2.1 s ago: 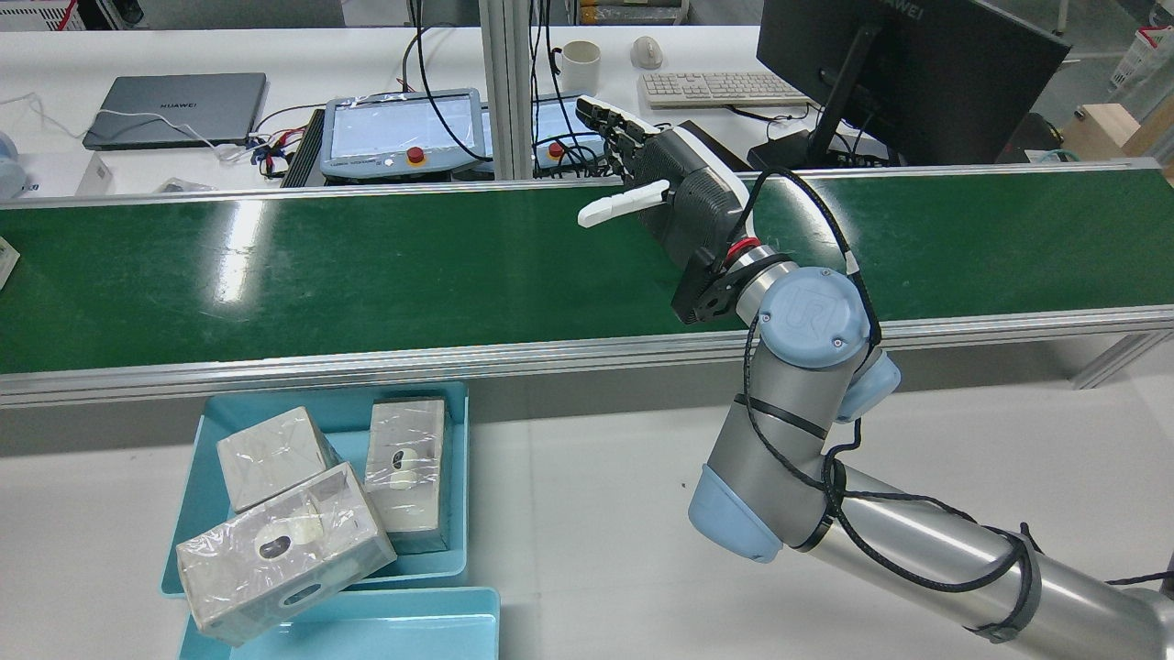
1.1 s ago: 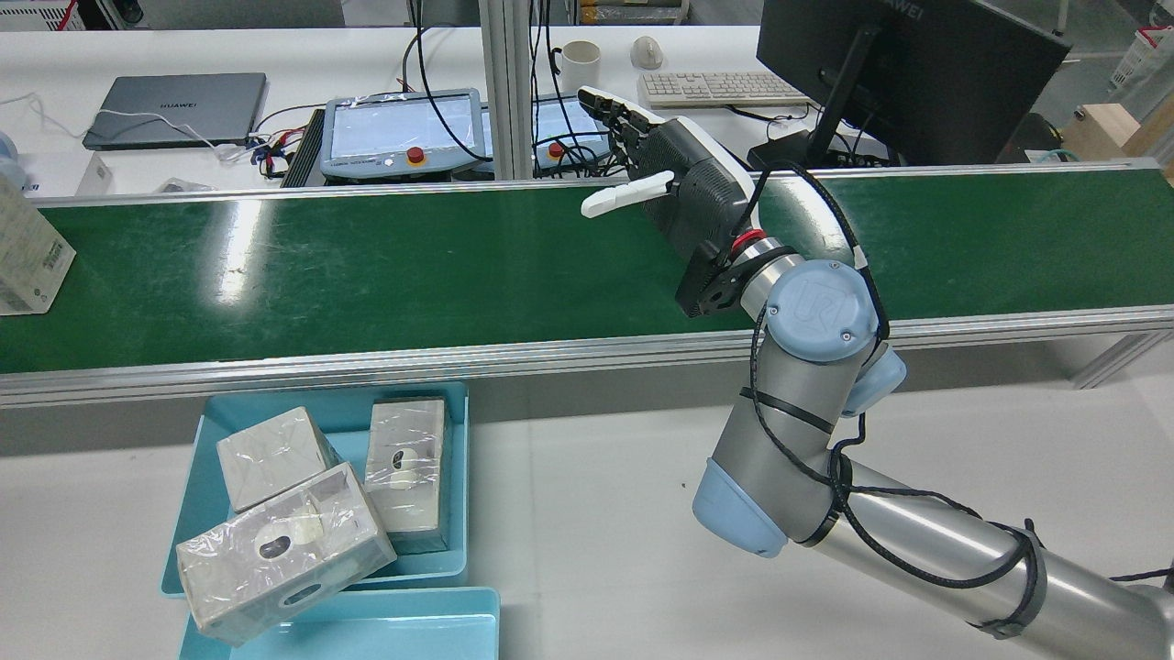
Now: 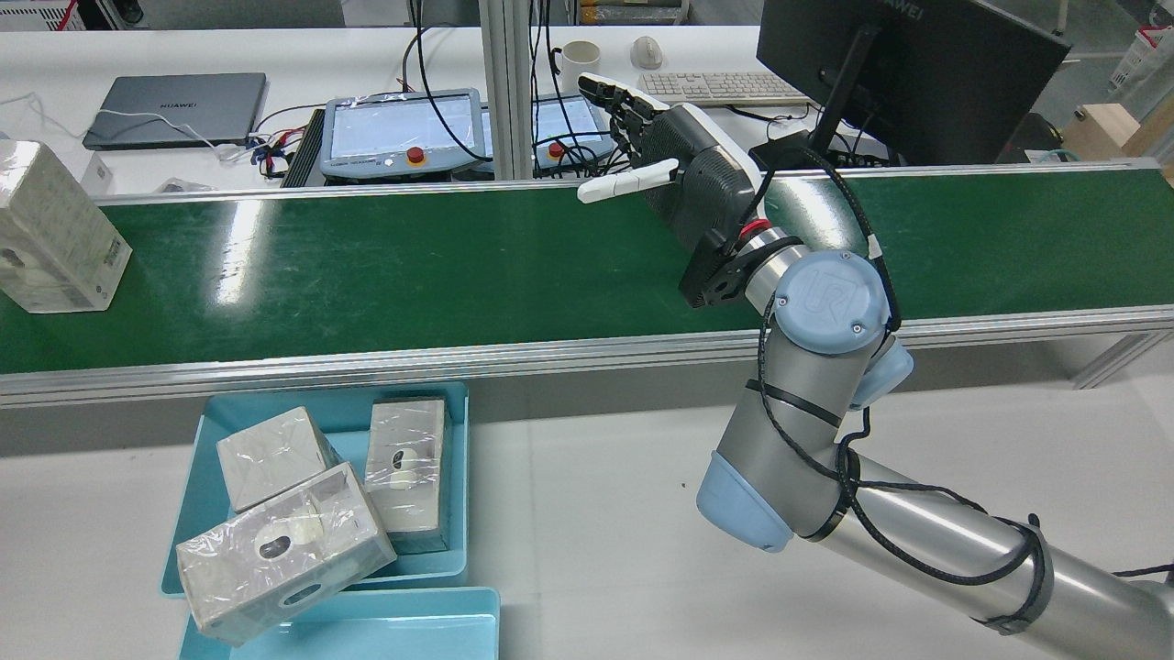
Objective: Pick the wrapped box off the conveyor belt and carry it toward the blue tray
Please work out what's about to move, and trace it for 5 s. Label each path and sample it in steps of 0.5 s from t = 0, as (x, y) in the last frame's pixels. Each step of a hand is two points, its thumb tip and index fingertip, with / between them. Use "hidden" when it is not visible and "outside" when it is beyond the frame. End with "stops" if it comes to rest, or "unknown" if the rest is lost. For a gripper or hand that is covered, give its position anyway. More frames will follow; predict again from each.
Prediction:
plastic-wrapped beige box: (40, 226) (66, 224) (90, 222) (118, 221) (147, 220) (176, 219) (206, 217) (236, 216) (265, 214) (294, 214) (322, 213)
five-fingered robot hand: (581, 194)/(581, 77) (536, 178)/(543, 72) (496, 211)/(504, 93) (487, 231)/(492, 109) (489, 236)/(497, 118) (496, 236)/(504, 120) (502, 236)/(508, 121) (503, 237)/(508, 123) (509, 235)/(514, 120) (520, 228)/(526, 114) (524, 229)/(529, 116)

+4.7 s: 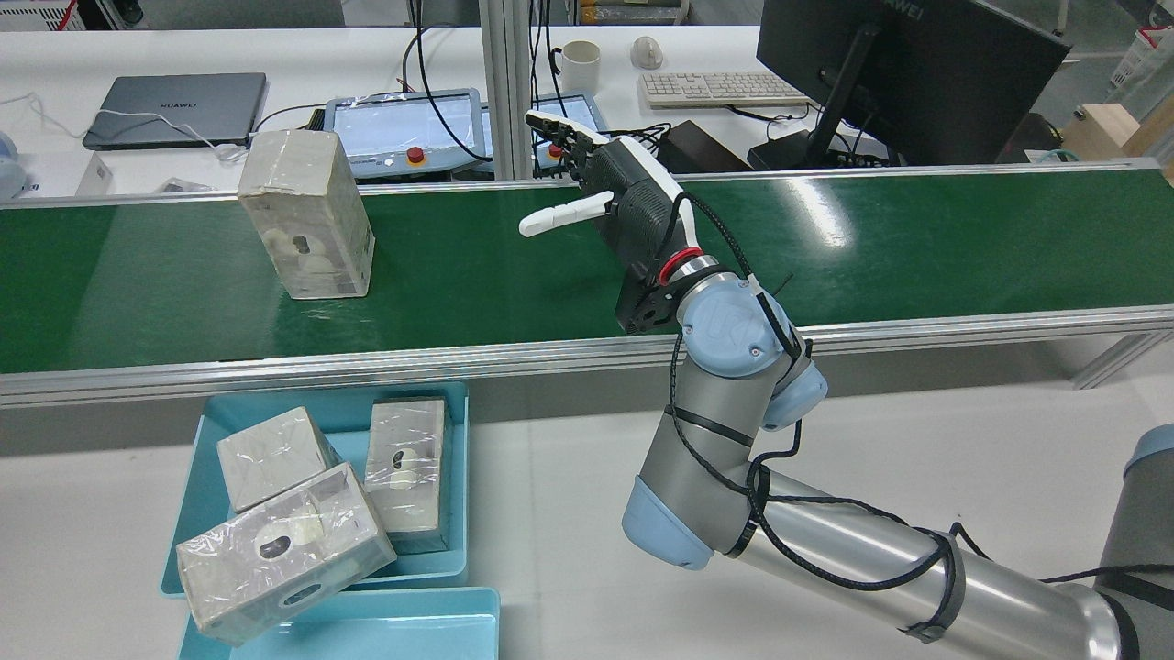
plastic-wrapped beige box: (306, 213) (335, 213) (364, 212) (392, 211) (419, 210) (447, 209) (476, 209) (504, 208) (521, 210) (497, 204) (466, 195)
five-fingered robot hand: (523, 227)/(528, 114) (525, 231)/(530, 117) (524, 235)/(529, 122) (523, 239)/(528, 127) (523, 241)/(527, 127) (522, 242)/(526, 127) (515, 240)/(521, 127) (505, 238)/(513, 128) (506, 230)/(511, 141) (501, 205)/(493, 121) (444, 184)/(447, 93)

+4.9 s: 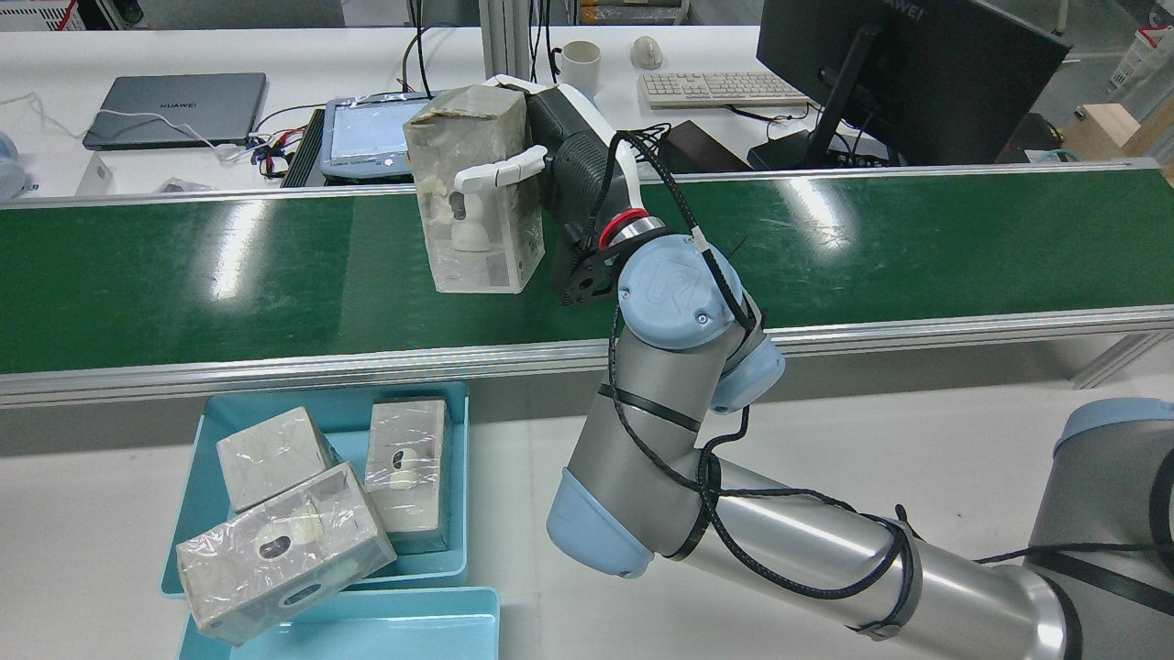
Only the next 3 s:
plastic-wrapped beige box: (477, 191) (390, 223) (322, 287) (295, 347) (282, 377) (279, 384) (276, 392)
five-fingered robot hand: (457, 180)/(459, 90) (355, 214)/(368, 115) (276, 280)/(300, 175) (259, 363)/(273, 244) (233, 388)/(244, 253) (202, 371)/(212, 218) (171, 354)/(180, 183)

